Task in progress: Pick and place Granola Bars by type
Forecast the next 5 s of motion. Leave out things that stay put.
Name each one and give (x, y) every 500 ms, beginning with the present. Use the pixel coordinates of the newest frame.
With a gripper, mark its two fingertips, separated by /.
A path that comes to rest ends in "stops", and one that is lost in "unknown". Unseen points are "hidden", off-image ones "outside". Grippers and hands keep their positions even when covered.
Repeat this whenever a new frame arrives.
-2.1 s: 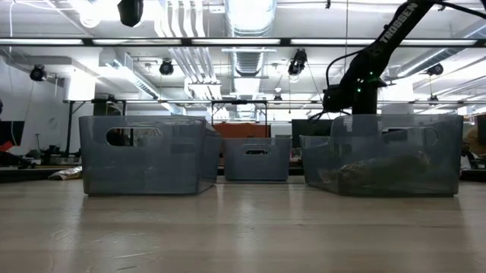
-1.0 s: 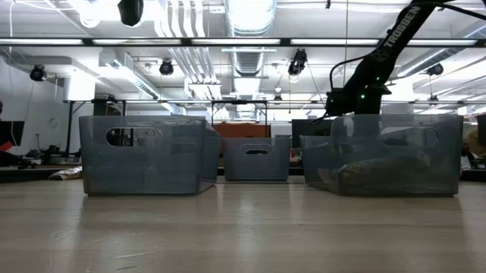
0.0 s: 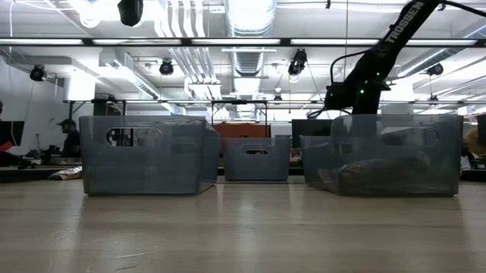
wrapped granola bar: hidden hidden (330, 100) (334, 80) (347, 74) (361, 96) (352, 169) (351, 175) stops
robot's right gripper: (351, 169)/(356, 170) (337, 137)/(341, 139) (325, 101)/(328, 104) (323, 77)/(327, 80) (334, 78)/(339, 82) (344, 106)/(351, 109) (337, 120)/(358, 128) (334, 117)/(357, 127) (345, 122)/(346, 122) (341, 105)/(342, 106) (340, 50)/(340, 51)

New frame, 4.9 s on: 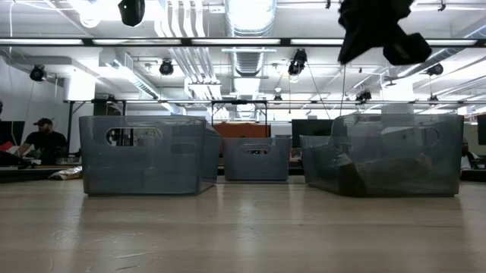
robot's left gripper: outside outside outside outside outside (175, 0)/outside (169, 28)/(180, 20) (166, 53)/(179, 48) (163, 66)/(176, 64) (164, 81)/(176, 78) (157, 98)/(170, 96)
robot's right gripper: (338, 63)/(339, 63) (351, 8)/(351, 8) outside outside outside outside outside outside outside stops

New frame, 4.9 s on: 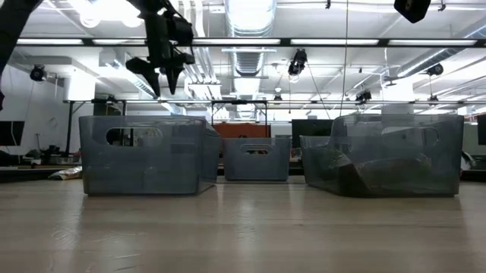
robot's left gripper: (157, 95)/(170, 94) (152, 112)/(165, 111) (151, 132)/(166, 130) (159, 134)/(176, 133) (163, 132)/(179, 132) (148, 144)/(165, 146) (143, 155)/(160, 156) (144, 154)/(160, 156) (145, 162)/(161, 163) (143, 168)/(159, 170) (148, 169)/(154, 170)

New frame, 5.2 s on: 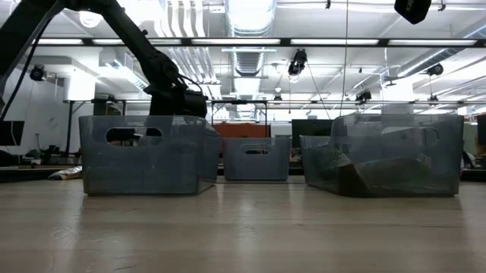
wrapped granola bar: hidden hidden hidden hidden (232, 92) (271, 54) (300, 29) (316, 42) (331, 52) (344, 52) (370, 62)
robot's left gripper: (149, 169)/(153, 170) (150, 166)/(154, 167) (168, 151)/(172, 151) (196, 118)/(199, 118) (229, 91)/(232, 90) (271, 48)/(275, 45) (294, 17)/(298, 13) (327, 14)/(331, 8) (326, 51)/(329, 45) (344, 44)/(346, 38) (366, 57)/(369, 51)

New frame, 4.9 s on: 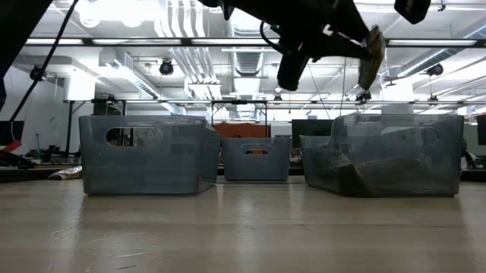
wrapped granola bar: (371, 58) (366, 76) (358, 86) (367, 107) (388, 135) (405, 158) stops
robot's left gripper: (368, 51)/(371, 45) (364, 69)/(367, 64) (359, 80)/(361, 75) (357, 79)/(360, 73) (357, 84)/(364, 69) (360, 83)/(368, 67) (364, 74)/(364, 74) (358, 41)/(358, 41) outside outside outside

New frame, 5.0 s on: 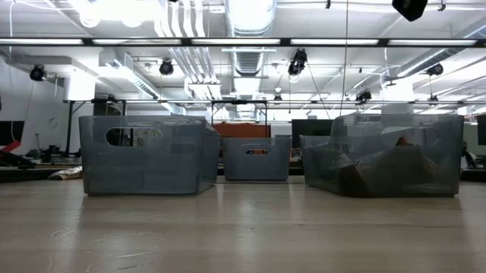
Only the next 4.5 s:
robot's right gripper: outside outside outside outside outside outside (337, 10)/(337, 10) (348, 25)/(348, 25) (347, 44)/(348, 44) (346, 53)/(346, 53)

